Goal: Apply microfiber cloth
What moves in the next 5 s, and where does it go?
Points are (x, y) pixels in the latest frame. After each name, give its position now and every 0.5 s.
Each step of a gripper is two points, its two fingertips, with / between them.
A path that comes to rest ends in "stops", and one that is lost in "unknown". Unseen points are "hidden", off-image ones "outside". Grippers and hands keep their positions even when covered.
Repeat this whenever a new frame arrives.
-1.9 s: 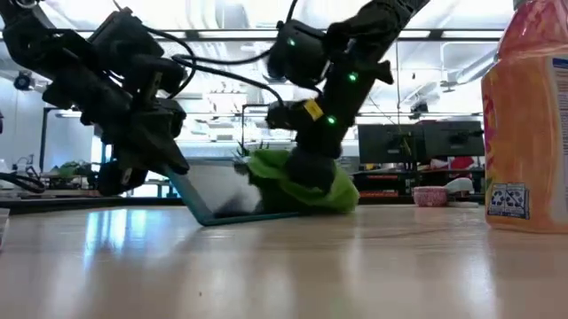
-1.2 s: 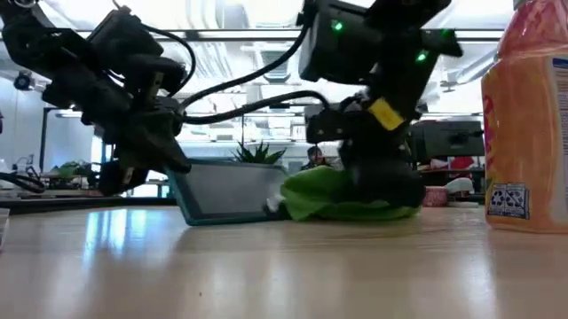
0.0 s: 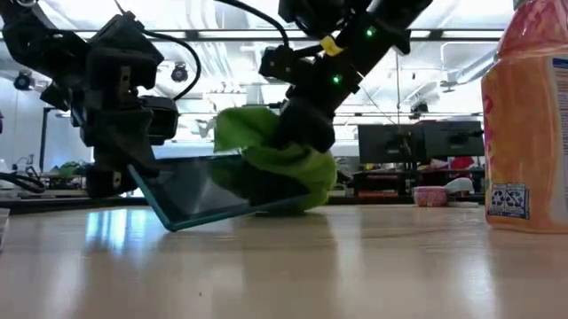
green microfiber cloth: (277, 159) (286, 111) (284, 80) (248, 119) (245, 162) (246, 166) (241, 179) (259, 182) (286, 151) (281, 168) (316, 163)
teal tablet: (224, 191) (225, 183) (228, 175) (237, 174) (229, 195) (217, 218) (228, 218) (250, 216) (270, 214) (270, 214) (289, 215)
left gripper: (157, 175)/(140, 185) (154, 186)/(137, 188) (156, 187)/(140, 185) (174, 154)/(158, 169) (163, 165)/(149, 178) (129, 213)/(121, 215) (162, 213)/(154, 213) (173, 219)/(164, 221) (172, 196)/(166, 198) (193, 203)/(186, 205) (218, 203)/(212, 205)
right gripper: (266, 154)/(276, 159) (285, 90)/(295, 96) (291, 45)/(301, 51) (251, 83)/(261, 91) (240, 147)/(250, 153) (239, 153)/(249, 159) (234, 176)/(244, 181) (251, 185)/(261, 191) (274, 134)/(284, 138) (271, 160)/(280, 165) (298, 159)/(308, 163)

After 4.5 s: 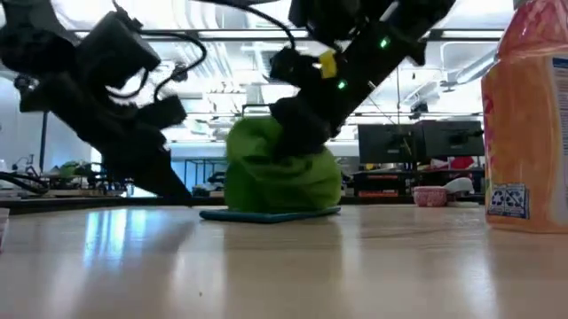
green microfiber cloth: (281, 168) (316, 163) (326, 171) (318, 186) (319, 188) (316, 187) (305, 187) (286, 188) (294, 187) (298, 186) (282, 185)
teal tablet: (270, 214) (289, 215) (300, 215) (300, 215) (305, 216) (301, 216) (290, 215) (285, 215) (284, 215) (279, 216) (278, 216)
left gripper: (193, 203)/(186, 205) (218, 203)/(212, 205) (240, 193)/(234, 195) (259, 194)/(253, 197) (257, 209)/(251, 212) (267, 203)/(260, 207) (281, 197)/(274, 201) (277, 207)/(270, 211) (277, 207)/(270, 211) (275, 208)/(268, 211) (272, 208)/(265, 212)
right gripper: (271, 160)/(280, 165) (298, 159)/(308, 163) (308, 171)/(318, 175) (302, 187)/(311, 192) (306, 191)/(316, 195) (303, 190)/(313, 194) (289, 191)/(298, 196) (269, 196)/(279, 200) (281, 199)/(291, 203) (283, 197)/(293, 201) (262, 195)/(271, 200)

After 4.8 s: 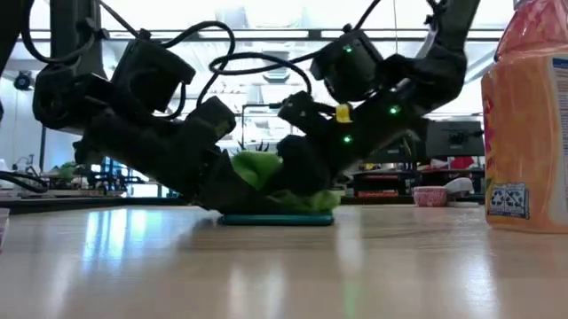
green microfiber cloth: (284, 184) (278, 186) (299, 177) (277, 181) (264, 183) (277, 178) (244, 183) (252, 186) (274, 186) (265, 183) (255, 188)
teal tablet: (276, 216) (280, 215) (272, 218) (254, 220) (243, 220) (236, 219) (227, 218) (231, 218) (237, 217) stops
left gripper: (272, 208)/(264, 212) (272, 208)/(265, 212) (266, 209)/(259, 213) (252, 211)/(243, 215) (235, 214)/(226, 217) (205, 212)/(198, 216) (198, 212)/(191, 217) stops
right gripper: (264, 191)/(274, 197) (257, 201)/(267, 206) (282, 181)/(292, 185) (263, 182)/(273, 187) (252, 185)/(262, 190) (267, 170)/(277, 175) (229, 183)/(239, 189) (237, 195)/(247, 201) (261, 197)/(270, 201) (247, 190)/(257, 195) (237, 194)/(247, 200)

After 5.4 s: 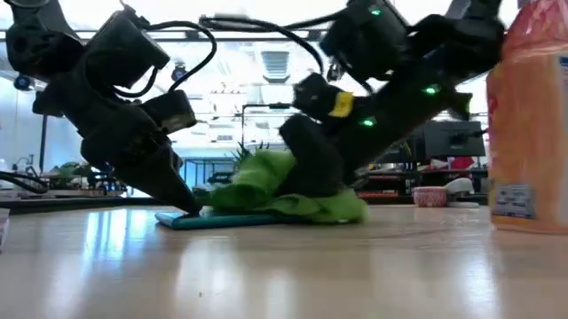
green microfiber cloth: (286, 190) (351, 185) (257, 191) (273, 191) (348, 191) (362, 186) (359, 185) (356, 184) (362, 187) (368, 189) (362, 189)
teal tablet: (245, 217) (245, 216) (241, 216) (243, 216) (244, 216) (240, 216) (227, 217) (236, 219) (246, 218) (256, 218) (252, 217)
orange juice bottle: (542, 122) (556, 122) (561, 122) (562, 123) (566, 124) (566, 124) (566, 124) (566, 124) hidden hidden hidden
left gripper: (201, 210)/(193, 214) (201, 209)/(193, 214) (201, 209)/(193, 214) (202, 210)/(195, 214) (200, 208)/(193, 213) (196, 209)/(189, 214) (172, 172)/(167, 174) (162, 214)/(154, 219) (186, 213)/(178, 217) (209, 211)/(201, 214) (207, 211)/(199, 214)
right gripper: (272, 195)/(282, 200) (336, 189)/(346, 193) (236, 194)/(246, 199) (255, 194)/(265, 200) (344, 196)/(354, 200) (350, 187)/(359, 192) (347, 185)/(357, 191) (345, 183)/(355, 189) (349, 189)/(359, 194) (353, 195)/(364, 199) (347, 193)/(358, 197)

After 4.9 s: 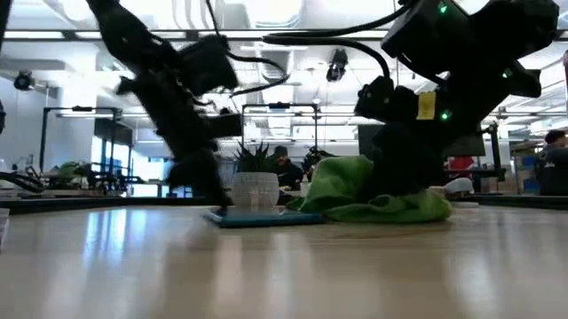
green microfiber cloth: (373, 191) (318, 177) (282, 179) (251, 185) (258, 188) (289, 185) (297, 182) (257, 187) (336, 190) (312, 175) (260, 190)
teal tablet: (264, 217) (201, 216) (211, 217) (238, 217) (251, 216) (256, 216) (256, 216) (257, 217) (262, 217) stops
left gripper: (227, 210)/(219, 213) (126, 213)/(117, 217) (137, 208)/(129, 211) (177, 200)/(169, 203) (195, 205)/(188, 209) (203, 209)/(196, 215) stops
right gripper: (357, 199)/(367, 203) (309, 169)/(320, 174) (276, 173)/(286, 178) (246, 185)/(256, 190) (240, 197)/(250, 202) (271, 201)/(280, 206) (280, 181)/(289, 187) (237, 194)/(248, 199) (327, 193)/(338, 199) (304, 166)/(315, 171) (236, 194)/(247, 200)

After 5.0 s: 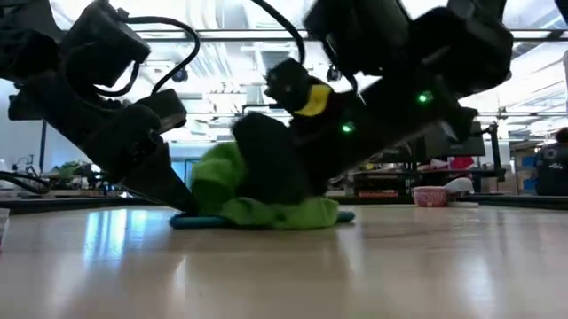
green microfiber cloth: (260, 190) (306, 192) (359, 177) (306, 190) (318, 188) (335, 177) (248, 187) (302, 190) (305, 188) (326, 184) (351, 180)
left gripper: (199, 209)/(192, 214) (201, 208)/(193, 214) (201, 208)/(193, 214) (201, 208)/(193, 214) (201, 208)/(193, 214) (201, 209)/(193, 214) (200, 210)/(193, 214) (202, 208)/(195, 214) (201, 208)/(194, 214) (201, 183)/(195, 187) (206, 183)/(199, 187)
right gripper: (236, 194)/(247, 200) (306, 198)/(318, 206) (354, 175)/(365, 182) (284, 195)/(295, 200) (311, 191)/(321, 197) (328, 166)/(339, 171) (230, 192)/(240, 198) (290, 195)/(300, 200) (300, 191)/(310, 196) (323, 187)/(334, 192) (349, 186)/(426, 188)

